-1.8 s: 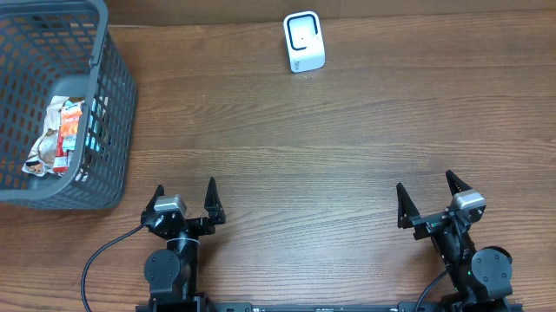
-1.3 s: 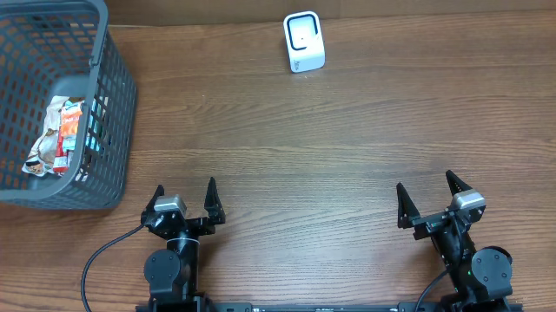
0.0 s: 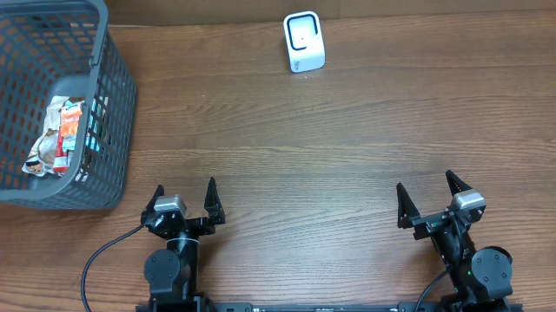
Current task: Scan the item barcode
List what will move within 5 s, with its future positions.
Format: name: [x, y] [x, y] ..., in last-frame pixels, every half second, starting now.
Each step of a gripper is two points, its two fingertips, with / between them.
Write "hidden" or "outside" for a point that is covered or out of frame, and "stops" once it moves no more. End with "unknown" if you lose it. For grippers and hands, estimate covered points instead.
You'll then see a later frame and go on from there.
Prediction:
robot's left gripper: [166, 186]/[209, 181] [166, 186]/[209, 181] [166, 186]/[209, 181] [166, 186]/[209, 181] [166, 186]/[209, 181] [166, 186]/[209, 181] [166, 186]/[209, 181] [166, 186]/[209, 181] [166, 186]/[209, 181] [156, 195]/[205, 192] [149, 184]/[202, 178]

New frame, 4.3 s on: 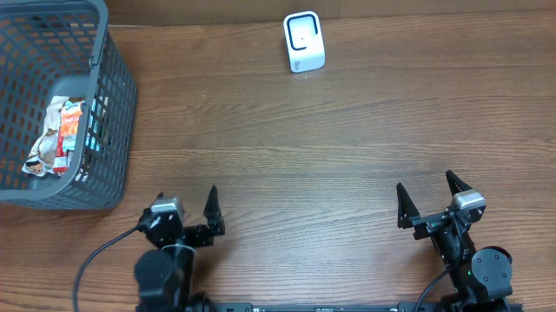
robot's left gripper: [167, 194]/[211, 190] [153, 192]/[205, 189] [146, 156]/[199, 146] [148, 116]/[198, 107] [126, 103]/[180, 95] [108, 106]/[164, 96] [105, 102]/[163, 93] [102, 92]/[161, 85] [107, 83]/[164, 77] [99, 66]/[156, 61] [53, 33]/[121, 26]

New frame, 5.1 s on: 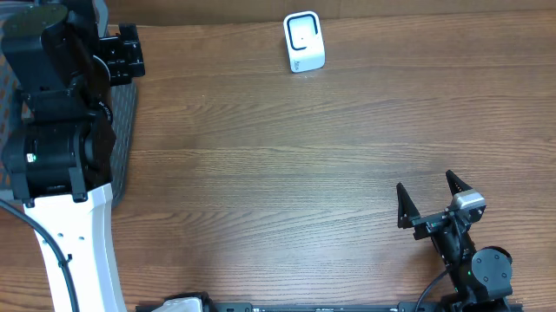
teal and orange snack packet: hidden [80, 127] [80, 127] [80, 127] [80, 127] [80, 126] [79, 126] [78, 126] [9, 62] [59, 49] [206, 98]
robot's left gripper: [52, 35]/[120, 28] [18, 68]/[80, 53] outside/[52, 95] [34, 117]/[80, 109] [66, 133]/[105, 126] [79, 138]/[110, 132] [85, 137]/[108, 133] [84, 133]/[101, 129] [13, 81]/[39, 75] [74, 70]/[103, 64] [220, 106]/[244, 108]

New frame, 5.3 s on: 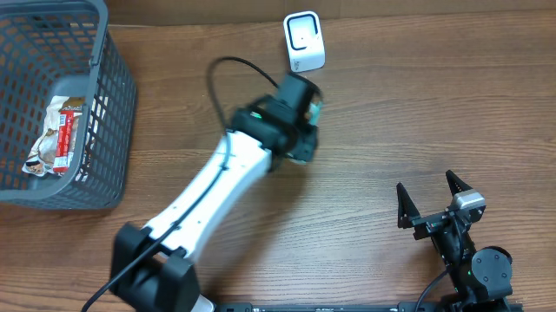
teal and orange snack packet: [304, 131] [320, 146] stops
robot's left gripper: [284, 139]/[306, 143] [310, 159]/[330, 161] [301, 155]/[342, 159] [301, 112]/[347, 115] [243, 72]/[294, 67] [148, 55]/[209, 51] [65, 71]/[127, 57] [11, 88]/[72, 63] outside/[54, 49] [12, 72]/[68, 52] [1, 86]/[54, 65]

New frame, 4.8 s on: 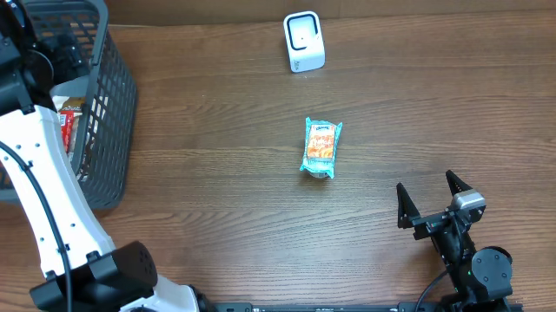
red stick sachet: [63, 141] [63, 141] [63, 141] [63, 141] [67, 140] [66, 139] [59, 130] [45, 119] [36, 109] [73, 135] [72, 136]
white and brown snack pouch: [64, 139] [64, 139] [64, 139] [64, 139] [68, 138] [69, 135] [63, 126] [59, 121] [74, 132] stops
robot's left gripper: [9, 72]/[65, 53] outside/[45, 88] [40, 133]/[81, 122] [58, 140]/[96, 134] [72, 138]/[88, 136] [77, 136]/[85, 135] [68, 118]/[68, 118] [61, 114]/[61, 114] [31, 93]/[33, 93] [72, 132]/[86, 128] [56, 134]/[94, 125]

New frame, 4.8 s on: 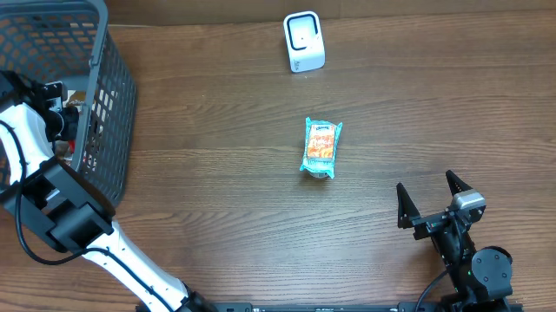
red stick sachet: [73, 135] [69, 137] [69, 137] [66, 135] [65, 134] [66, 137] [67, 140] hidden hidden [37, 113] [33, 92]
white and brown snack pouch: [74, 132] [74, 132] [74, 132] [70, 132] [70, 133] [71, 134] [71, 135] [69, 137] [68, 139] [42, 110] [24, 69]
robot's left gripper: [59, 134]/[97, 124] [61, 136]/[99, 129] [78, 133]/[79, 133] [75, 130]/[75, 130] [52, 112]/[52, 112] [55, 133]/[94, 126] [52, 138]/[92, 130] [73, 142]/[81, 140] [74, 139]/[76, 138] [51, 120]/[52, 119] outside

